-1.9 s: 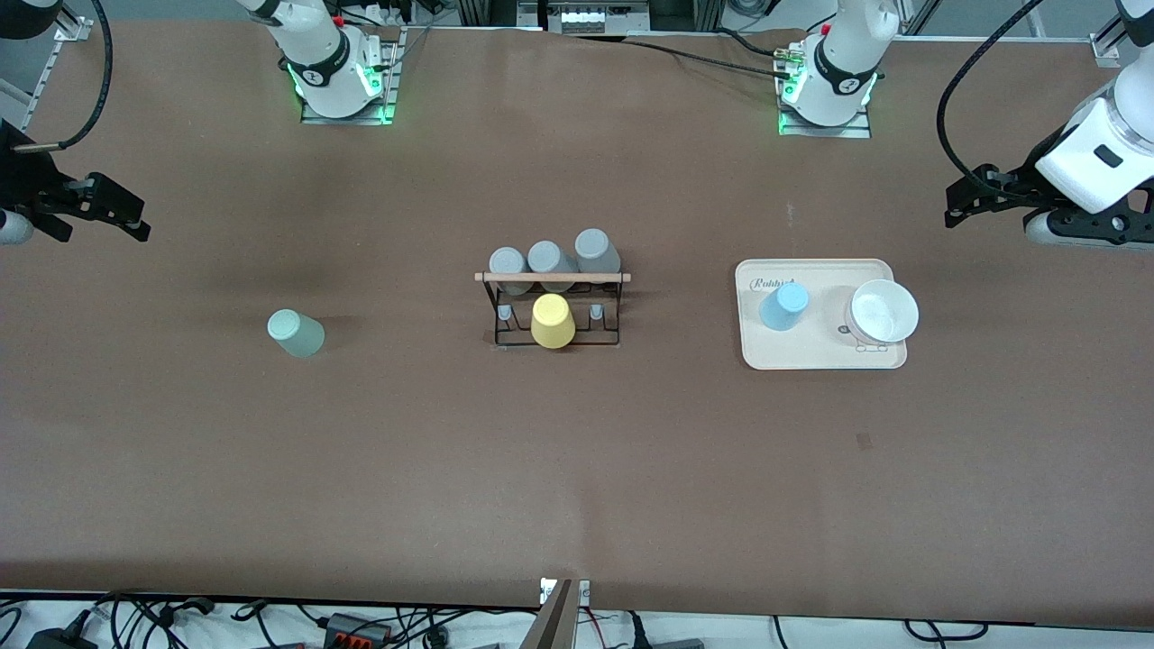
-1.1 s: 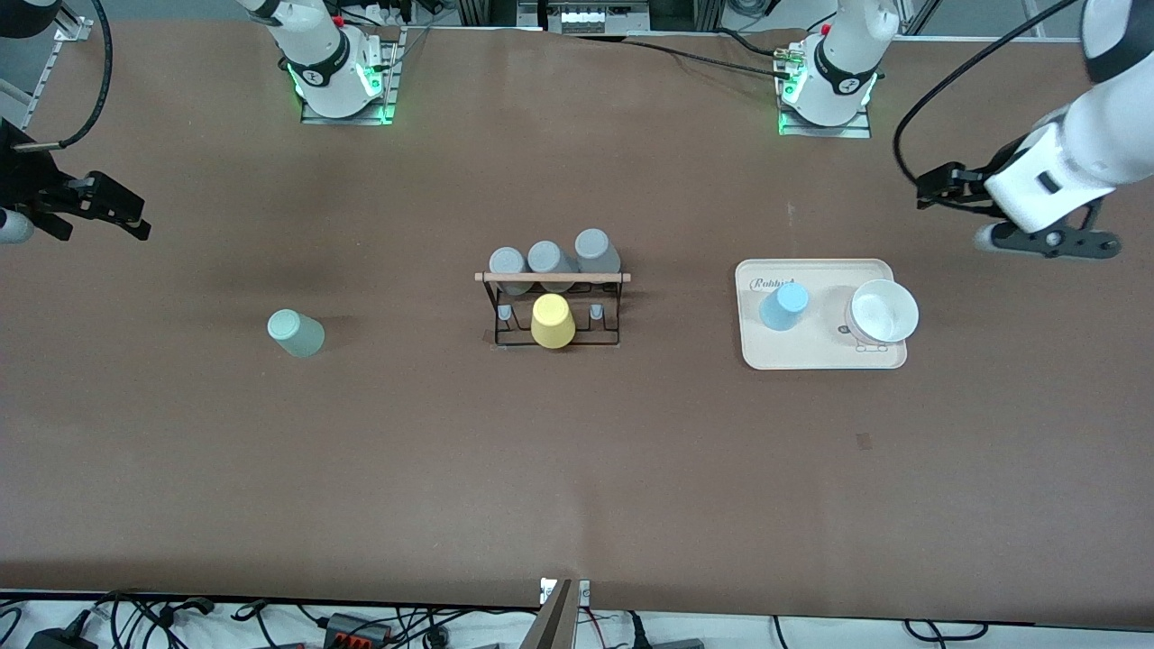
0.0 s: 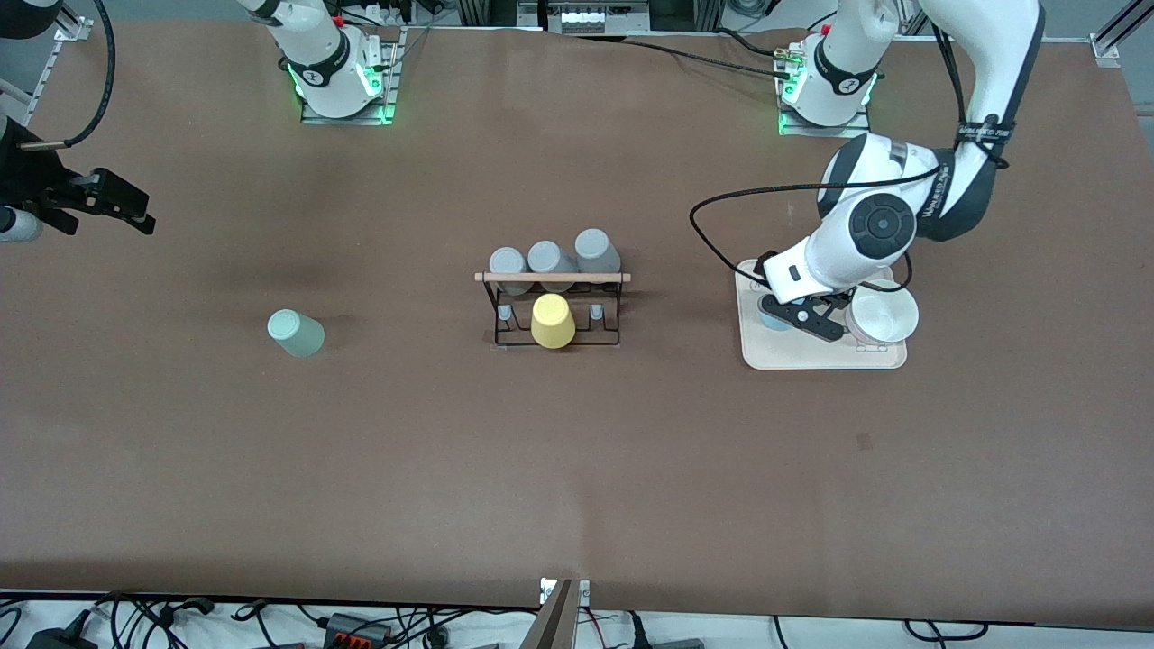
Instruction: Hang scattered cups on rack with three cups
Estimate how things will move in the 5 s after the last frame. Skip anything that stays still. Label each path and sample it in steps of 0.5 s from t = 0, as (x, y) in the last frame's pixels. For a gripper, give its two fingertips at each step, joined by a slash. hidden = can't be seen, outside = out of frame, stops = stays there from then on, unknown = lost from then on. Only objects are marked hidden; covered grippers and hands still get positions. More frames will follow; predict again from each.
light blue cup: (784, 305) (784, 305) (784, 305) (783, 315) (754, 321) (641, 316) (603, 311) (597, 313) (597, 318) stops
robot's left gripper: (767, 279)/(815, 300) (764, 277)/(807, 300) (774, 287)/(810, 309) (777, 297)/(805, 316) (758, 300)/(792, 320) (625, 295)/(664, 304) (584, 288)/(621, 292) (583, 294)/(619, 298) (581, 299)/(616, 302) (579, 300)/(614, 303) (570, 296)/(622, 301)
robot's right gripper: (77, 228)/(148, 229) (81, 224)/(151, 224) (81, 224)/(151, 224) (92, 229)/(162, 229) (107, 243)/(174, 242) (137, 270)/(199, 269) (156, 283)/(215, 283) (156, 284)/(216, 283) (164, 289)/(223, 289) (167, 291)/(225, 290) (179, 296)/(236, 295)

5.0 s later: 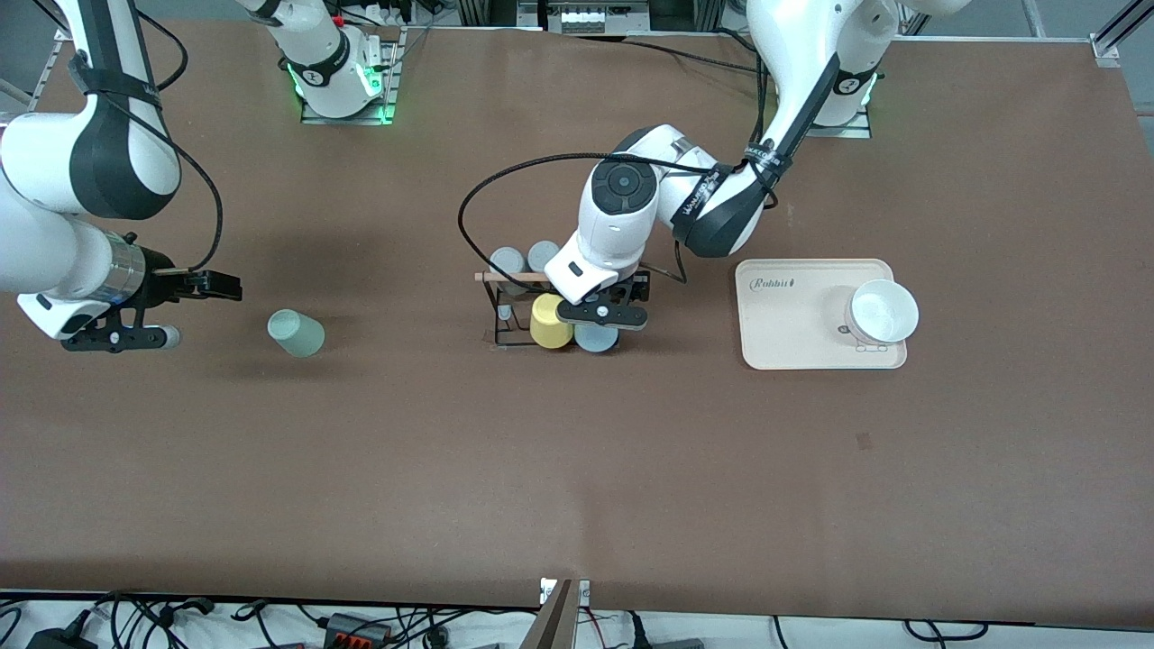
mint green cup: (296, 332) (296, 332) (296, 332) (296, 332) (296, 332) (291, 335) (280, 343) (315, 340) (400, 332) (453, 326) (494, 320)
robot's left gripper: (570, 296)/(622, 301) (602, 291)/(659, 298) (834, 263)/(903, 277) (961, 234)/(1034, 254) (945, 238)/(1020, 246) stops
robot's right gripper: (178, 296)/(235, 294) (217, 309)/(270, 307) (240, 326)/(289, 323) (255, 328)/(303, 325) (260, 327)/(307, 325) (268, 326)/(307, 325) (254, 335)/(289, 332) (282, 330)/(321, 329) (375, 313)/(415, 315) (445, 308)/(485, 306) (471, 302)/(510, 301)

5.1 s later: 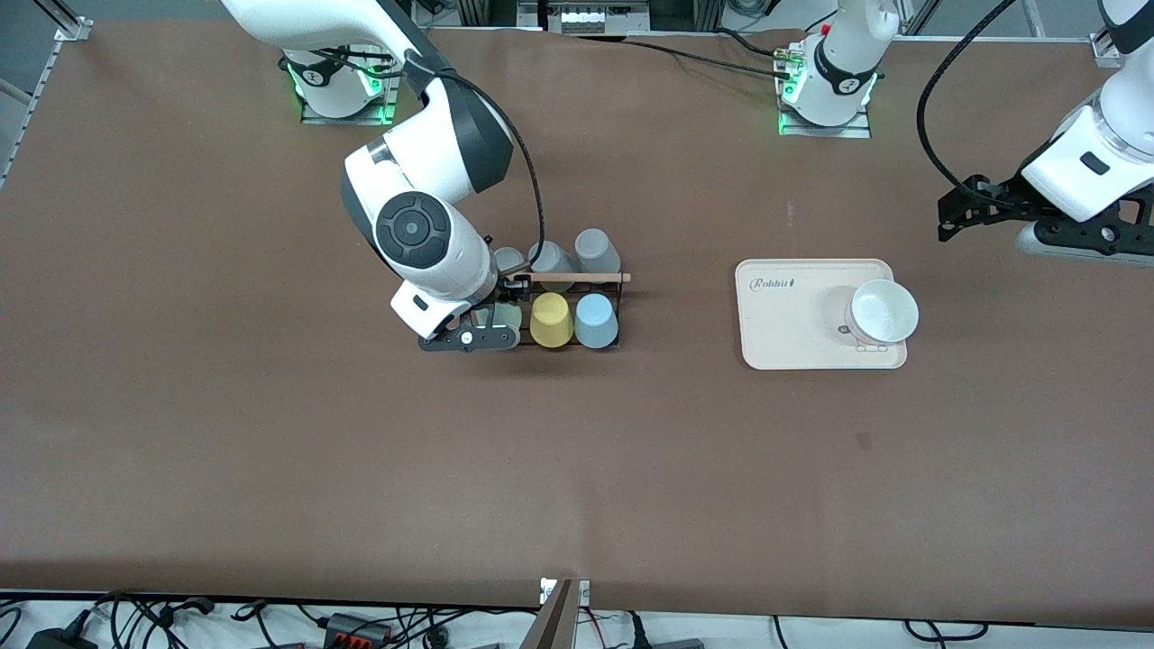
robot's right gripper: (473, 302)/(511, 300) (478, 305)/(515, 304) (484, 305)/(520, 303) (471, 311)/(525, 309) (409, 318)/(468, 322) (256, 321)/(319, 331) (147, 317)/(215, 326) (22, 305)/(97, 312) (23, 290)/(100, 291) (52, 254)/(124, 254) (52, 244)/(125, 245)

